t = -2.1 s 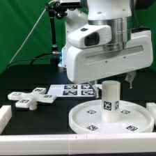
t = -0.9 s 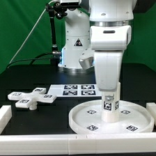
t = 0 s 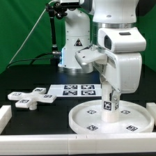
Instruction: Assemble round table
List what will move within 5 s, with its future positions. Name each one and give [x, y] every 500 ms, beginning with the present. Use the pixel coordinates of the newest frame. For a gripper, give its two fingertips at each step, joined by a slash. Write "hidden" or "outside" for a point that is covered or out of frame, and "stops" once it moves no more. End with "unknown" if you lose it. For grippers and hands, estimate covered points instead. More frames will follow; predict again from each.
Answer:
gripper: [114, 101]/[105, 91] [112, 99]/[106, 92] [108, 99]/[109, 92] [105, 99]/[113, 93] [103, 98]/[117, 94] [102, 96]/[120, 95] [103, 95]/[121, 96] [99, 94]/[126, 96] [84, 84]/[111, 82] [84, 85]/[110, 82] [69, 84]/[94, 79]

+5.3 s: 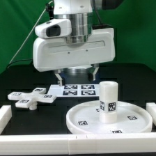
white cross-shaped table base: [32, 98] [32, 98] [32, 98] [32, 98] [32, 98] [32, 98] [32, 98] [32, 98] [32, 98] [33, 98] [47, 87]
gripper: [66, 85]/[90, 81] [53, 84]/[78, 80] [27, 88]/[51, 84] [25, 89]/[49, 85] [19, 94]/[42, 89] [19, 95]/[42, 90] [19, 97]/[42, 92] [20, 99]/[43, 93] [20, 101]/[43, 95] [24, 100]/[39, 96] [36, 91]/[52, 88]

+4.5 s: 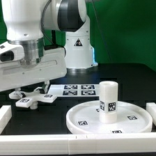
white cross-shaped table base: [33, 98] [47, 87] [62, 75] [82, 63] [95, 59] [113, 63] [110, 69] [109, 75] [109, 80] stops
gripper: [24, 100]/[39, 96] [36, 91]/[52, 88] [62, 68]/[79, 65] [74, 63]/[92, 60] [87, 59]/[105, 56] [103, 64]/[121, 61] [101, 71]/[119, 67] [100, 75]/[117, 72] [100, 81]/[117, 77] stops

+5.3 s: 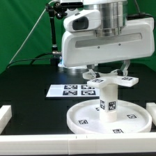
gripper: [100, 81]/[119, 79] [101, 80]/[120, 81] [105, 79]/[119, 82] [107, 79]/[117, 83] [112, 79]/[111, 83] [116, 79]/[107, 84] [118, 65]/[110, 69] [115, 68]/[122, 71] [112, 69]/[131, 69] [108, 69]/[136, 66] [107, 72]/[137, 66]

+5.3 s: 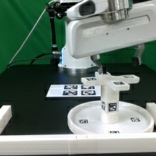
gripper: [106, 73]/[134, 66] [109, 75]/[128, 67] [110, 78]/[120, 70] [104, 82]/[114, 74] [103, 84]/[114, 75] [104, 85]/[114, 76] [105, 84]/[112, 78] [101, 84]/[114, 78] [99, 83]/[117, 79] [100, 82]/[119, 80] [102, 81]/[120, 81]

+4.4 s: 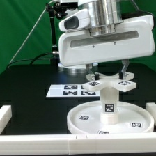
gripper: [100, 82]/[119, 80] [101, 81]/[119, 80] [105, 80]/[118, 81] [110, 79]/[116, 82] [110, 79]/[116, 82] [111, 67]/[122, 68] [107, 69]/[128, 68] [105, 70]/[134, 67] [101, 72]/[129, 66] [102, 72]/[123, 67] [106, 74]/[117, 68]

